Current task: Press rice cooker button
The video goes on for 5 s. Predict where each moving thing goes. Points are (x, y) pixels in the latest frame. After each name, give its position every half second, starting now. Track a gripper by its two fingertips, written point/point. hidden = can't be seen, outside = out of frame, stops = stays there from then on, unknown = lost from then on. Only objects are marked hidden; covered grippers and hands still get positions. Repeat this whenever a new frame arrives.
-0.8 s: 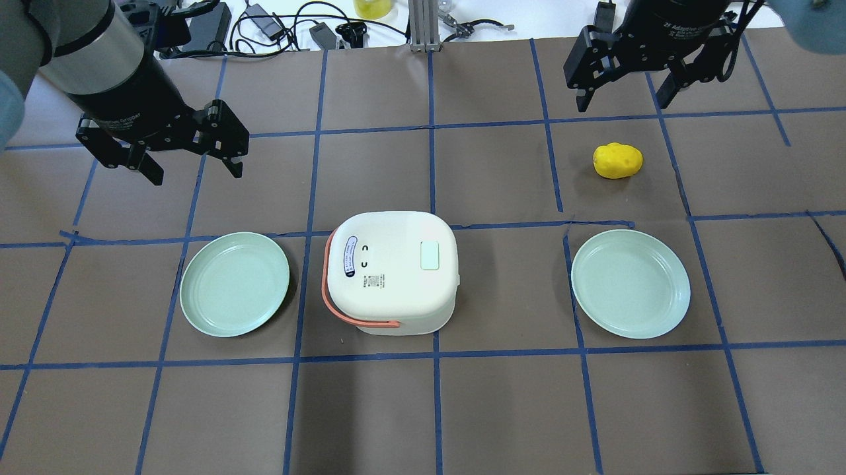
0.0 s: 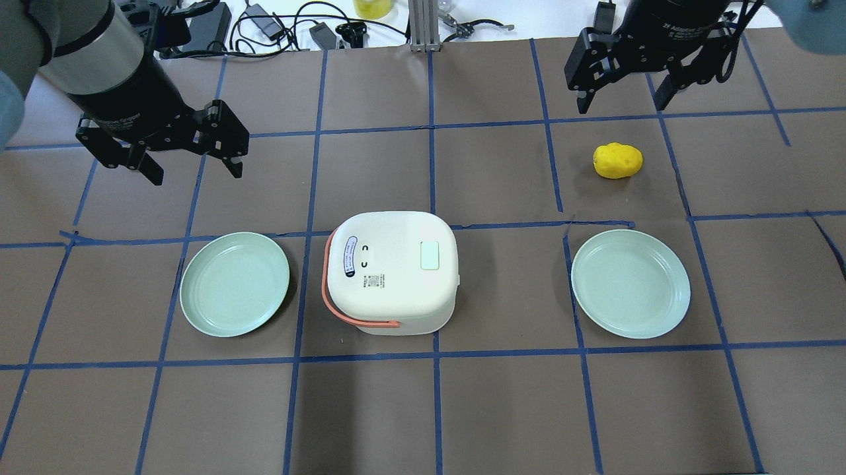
robot's right gripper: (583, 107)/(656, 104) (580, 116)/(619, 116) (545, 148)/(546, 148) (504, 189)/(504, 189) (474, 230)/(474, 230) (442, 251)/(443, 251) (435, 247)/(435, 247) stops

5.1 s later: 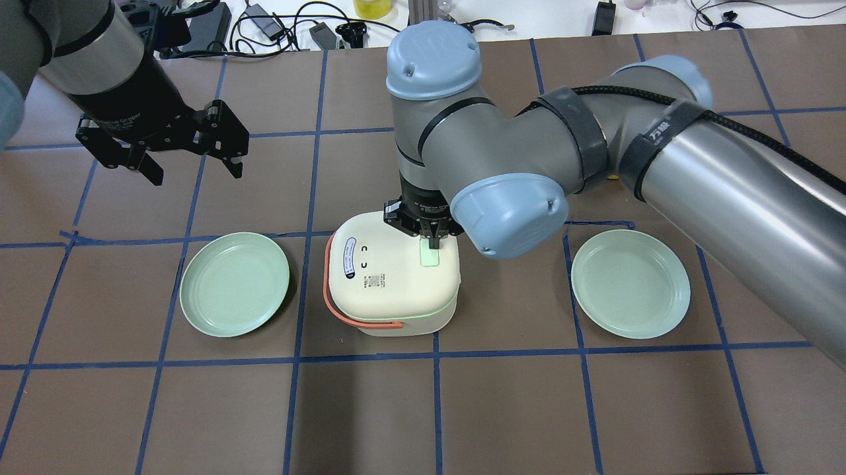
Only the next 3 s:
white rice cooker lid: (393, 264) (374, 251) (320, 239) stops
robot's right gripper: (436, 242)/(436, 242) (452, 186)/(494, 187) (519, 127)/(592, 122) (581, 98)/(656, 88) (594, 89)/(670, 80) (591, 80)/(667, 75) (591, 81)/(668, 76)

